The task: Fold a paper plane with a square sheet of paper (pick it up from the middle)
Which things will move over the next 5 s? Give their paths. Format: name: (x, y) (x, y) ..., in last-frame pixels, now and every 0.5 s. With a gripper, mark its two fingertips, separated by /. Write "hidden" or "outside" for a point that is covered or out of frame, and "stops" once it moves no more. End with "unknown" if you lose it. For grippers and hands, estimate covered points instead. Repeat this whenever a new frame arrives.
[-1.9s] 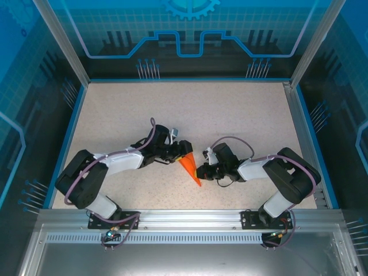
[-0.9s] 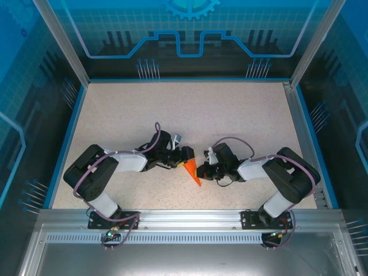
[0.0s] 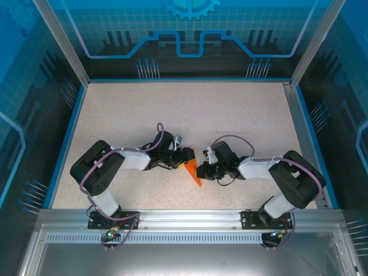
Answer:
robot's right gripper: (196, 175)/(197, 175) (196, 181)/(197, 181) (197, 182)/(199, 182) (197, 184)/(197, 184) (196, 185)/(197, 185) (195, 188)/(195, 188) (193, 186)/(196, 186) (189, 179)/(190, 179) (187, 177)/(187, 177) (189, 182)/(190, 182) (190, 187)/(191, 187)

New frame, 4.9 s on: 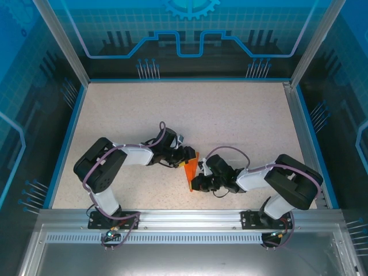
robot's left gripper: (188, 163)/(196, 158) (187, 162)/(195, 158) (187, 162)/(196, 157) (188, 161)/(197, 157) (188, 160)/(197, 155) (186, 154)/(194, 149) (181, 146)/(189, 142) (178, 138)/(185, 134) (189, 156)/(192, 154) (189, 161)/(192, 159) (189, 160)/(192, 159)
robot's right gripper: (190, 187)/(191, 187) (190, 186)/(191, 186) (188, 184)/(189, 185) (191, 184)/(191, 184) (194, 183)/(194, 183) (195, 183)/(195, 183) (195, 183)/(195, 183) (196, 182)/(196, 182) (199, 180)/(199, 180) (199, 180)/(200, 179) (195, 172)/(197, 172)

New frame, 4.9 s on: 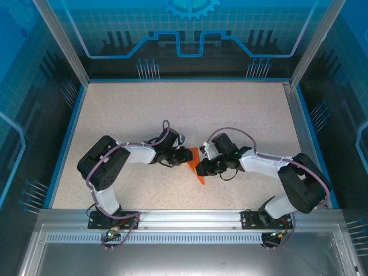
robot's right gripper: (196, 173)/(198, 173) (195, 170)/(197, 171) (195, 174)/(197, 174) (199, 180)/(201, 181) (200, 180)/(202, 180) (200, 180)/(203, 180) (199, 180)/(202, 181) (198, 173)/(202, 173) (200, 179)/(202, 180) (199, 178)/(202, 178) (197, 181)/(200, 181)

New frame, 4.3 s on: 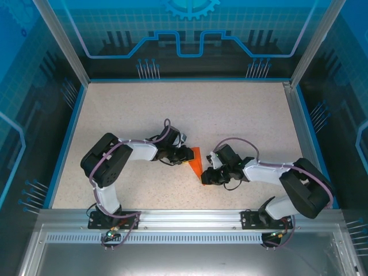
robot's left gripper: (190, 160)/(194, 159) (190, 160)/(194, 159) (191, 160)/(195, 159) (191, 158)/(195, 157) (182, 144)/(186, 142) (180, 135)/(184, 133) (181, 153)/(191, 151) (178, 157)/(190, 155) (179, 159)/(192, 155) (185, 155)/(196, 152) (185, 158)/(193, 155)
robot's right gripper: (201, 181)/(204, 182) (197, 181)/(200, 181) (193, 176)/(195, 176) (193, 177)/(195, 177) (194, 177)/(195, 177) (195, 176)/(198, 176) (219, 157)/(227, 159) (222, 165)/(234, 169) (220, 163)/(232, 166) (215, 161)/(225, 162) (209, 161)/(219, 162)

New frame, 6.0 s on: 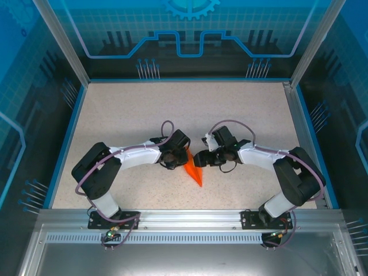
orange paper plane: (192, 166) (192, 167) (192, 167) (194, 160) (196, 152) (197, 147) (196, 147) (197, 147) stops
robot's left gripper: (182, 162)/(183, 162) (181, 163)/(182, 163) (181, 163)/(182, 163) (180, 162)/(183, 162) (164, 158)/(170, 155) (152, 162)/(159, 158) (152, 162)/(159, 158) (150, 161)/(157, 158) (132, 156)/(148, 150) (101, 146)/(120, 136) (111, 136)/(131, 132)
robot's right gripper: (194, 163)/(204, 163) (192, 168)/(202, 167) (191, 172)/(198, 170) (192, 172)/(195, 171) (197, 154)/(198, 154) (199, 154)/(202, 154) (197, 155)/(202, 154) (193, 149)/(205, 148) (229, 124)/(250, 125) (248, 140)/(266, 141) (237, 133)/(256, 130)

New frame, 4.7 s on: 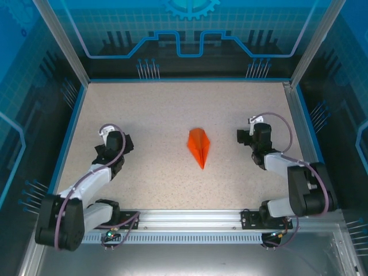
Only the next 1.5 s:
robot's left gripper: (104, 145)/(123, 138) (116, 134)/(135, 131) (118, 130)/(137, 128) (118, 130)/(137, 128)

